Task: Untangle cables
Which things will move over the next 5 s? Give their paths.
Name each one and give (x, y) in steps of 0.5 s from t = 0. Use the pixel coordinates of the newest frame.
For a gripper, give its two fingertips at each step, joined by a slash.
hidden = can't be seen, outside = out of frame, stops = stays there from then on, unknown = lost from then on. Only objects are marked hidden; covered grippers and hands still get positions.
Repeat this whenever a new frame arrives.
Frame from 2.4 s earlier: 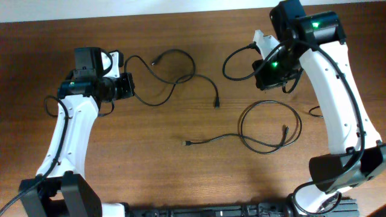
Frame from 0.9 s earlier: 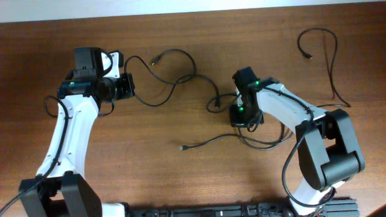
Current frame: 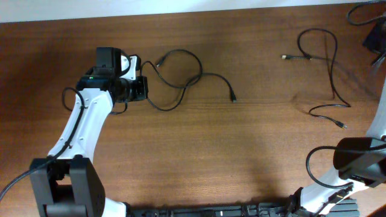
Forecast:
black looped cable: (183, 80) (198, 84) (200, 87) (223, 85) (266, 79) (309, 73) (332, 80) (337, 86) stops
black coiled USB cable: (353, 70) (356, 79) (357, 83) stops
robot's left gripper: (147, 90)/(147, 90) (172, 88)/(195, 96) (118, 93)/(145, 87) (80, 103)/(106, 90) (80, 104)/(106, 90) (83, 103)/(108, 89) (111, 77)/(135, 72) (117, 124)/(145, 119) (113, 130)/(142, 126) (105, 134)/(137, 133) (107, 142)/(139, 140)
robot's right gripper: (382, 47)/outside (276, 50)/(293, 51) (207, 85)/(225, 78) (158, 110)/(171, 99) (168, 111)/(168, 111) (355, 25)/(356, 25) (298, 46)/(326, 54) (266, 92)/(294, 93) (263, 117)/(292, 116) (264, 129)/(292, 126) (260, 136)/(288, 134)

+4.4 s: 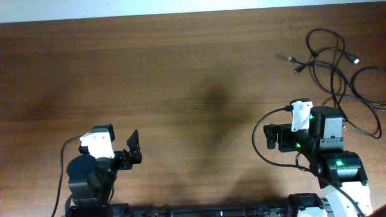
robot's left gripper: (104, 132)/(136, 131) (107, 142)/(139, 140) (107, 143)/(139, 141) (107, 143)/(139, 141) (107, 143)/(139, 141) (103, 143)/(135, 140) (94, 129)/(128, 127) (106, 126)/(139, 129) stops
robot's right gripper: (265, 128)/(294, 124) (259, 139)/(285, 138) (273, 107)/(308, 98) (264, 123)/(296, 114) stops

